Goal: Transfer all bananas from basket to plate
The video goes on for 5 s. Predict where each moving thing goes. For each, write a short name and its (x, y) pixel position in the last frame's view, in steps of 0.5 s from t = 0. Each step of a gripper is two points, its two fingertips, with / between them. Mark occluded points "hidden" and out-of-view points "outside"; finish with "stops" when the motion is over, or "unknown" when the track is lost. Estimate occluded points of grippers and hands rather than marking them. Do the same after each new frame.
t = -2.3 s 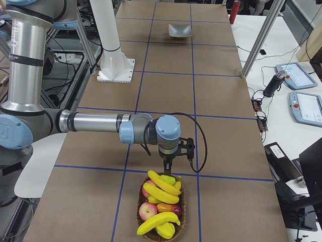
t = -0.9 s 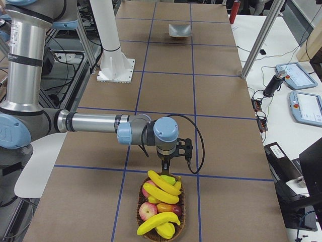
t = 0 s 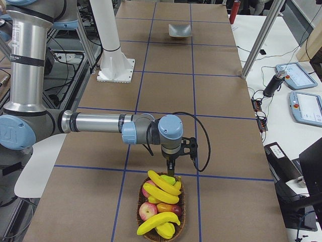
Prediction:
robot's right gripper: (171, 153)/(171, 171) (175, 161)/(176, 179) (183, 167)/(184, 185) (182, 171)/(184, 189) (181, 173)/(183, 191) (182, 174)/(183, 191) (179, 177)/(181, 194) (177, 181)/(179, 196) (176, 183)/(178, 197) stops

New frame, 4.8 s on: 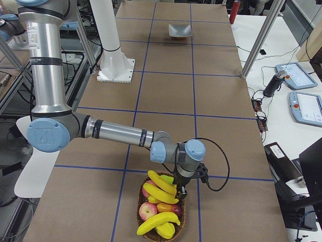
yellow banana: (163, 184) (163, 184) (162, 184) (162, 184) (162, 183) (166, 174) (170, 166) (180, 141) (187, 115) (186, 96) (185, 78)
robot's left gripper: outside outside outside outside outside outside outside outside outside (198, 5)/(198, 6) (199, 11)/(199, 12)
robot's right gripper: (175, 184)/(177, 197) (174, 184)/(176, 197) (174, 186)/(176, 195) (175, 187)/(176, 194) (175, 186)/(177, 194) (177, 185)/(179, 193) (184, 171)/(185, 180) (194, 145)/(195, 153) (200, 111)/(200, 118) (200, 83)/(200, 89) (196, 72)/(195, 78)

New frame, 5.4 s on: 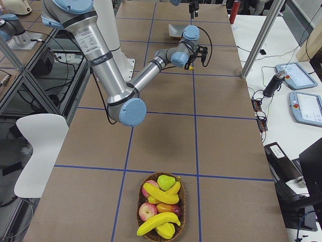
yellow banana: (184, 63) (177, 57) (171, 50) (165, 45) (164, 43) (163, 41) stops
robot's left gripper: (193, 18)/(197, 17) (182, 29)/(186, 27) (173, 34)/(176, 32) (166, 36)/(168, 33) (163, 38)/(165, 35) (161, 40)/(163, 36) (159, 42)/(161, 38) (159, 43)/(160, 39) (157, 44)/(159, 41) stops
robot's right gripper: (188, 65)/(187, 70) (180, 57)/(180, 62) (177, 52)/(177, 58) (177, 50)/(177, 56) (176, 46)/(176, 51) (175, 43)/(176, 49) stops

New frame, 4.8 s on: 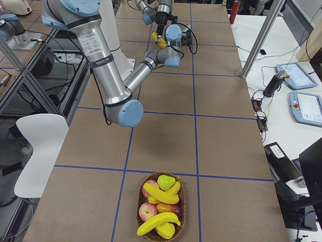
yellow banana: (159, 40) (165, 38) (170, 35) (176, 29) (180, 24) (181, 21) (181, 24) (181, 27) (180, 29) stops
robot's left gripper: (157, 44)/(158, 43) (158, 44)/(159, 43) (169, 41)/(170, 40) (176, 32)/(177, 31) (173, 26)/(173, 27) (175, 21)/(174, 23) (175, 22)/(175, 24) (176, 27)/(175, 29) (176, 25)/(174, 30) (177, 21)/(175, 27) (184, 15)/(181, 21)
robot's right gripper: (174, 46)/(174, 47) (175, 40)/(176, 52) (179, 46)/(180, 60) (189, 59)/(188, 73) (197, 78)/(197, 91) (197, 96)/(197, 109) (196, 109)/(196, 122) (196, 113)/(196, 127) (197, 115)/(197, 129) (197, 130)/(200, 145) (191, 156)/(195, 171)

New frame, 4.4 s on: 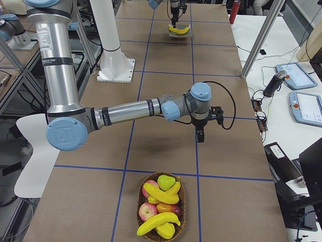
yellow banana: (160, 194) (160, 194) (160, 194) (160, 194) (160, 194) (160, 194) (160, 194) (160, 194) (161, 193) (165, 189) (169, 184)
robot's left gripper: (177, 22)/(174, 28) (183, 16)/(180, 22) (186, 15)/(183, 21) stops
robot's right gripper: (198, 127)/(200, 141) (193, 151)/(197, 166) (184, 173)/(185, 191) (181, 183)/(182, 201) (177, 186)/(180, 203) (173, 189)/(178, 205) (172, 192)/(176, 206) (171, 193)/(175, 206) (172, 196)/(174, 204) (177, 192)/(180, 200) (183, 187)/(185, 195)

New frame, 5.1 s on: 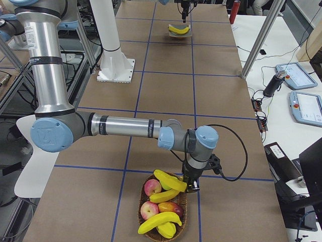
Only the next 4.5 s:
yellow banana: (171, 181) (189, 153) (194, 128) (189, 105) (184, 83) (180, 66) (175, 56) (173, 52) (173, 51) (172, 50)
robot's left gripper: (187, 16)/(184, 22) (187, 17)/(185, 23) (191, 20)/(188, 26) (190, 30)/(189, 34) (180, 40)/(180, 40) (172, 44)/(173, 43) (170, 45)/(171, 43) (170, 45)/(171, 43) (167, 48)/(168, 46) (165, 49)/(166, 47)
robot's right gripper: (184, 184)/(187, 192) (203, 161)/(206, 168) (210, 120)/(211, 126) (201, 90)/(200, 95) (191, 79)/(190, 84) (185, 67)/(184, 72) (182, 57)/(181, 62) (179, 53)/(180, 58) (179, 48)/(181, 54) (179, 48)/(182, 53)

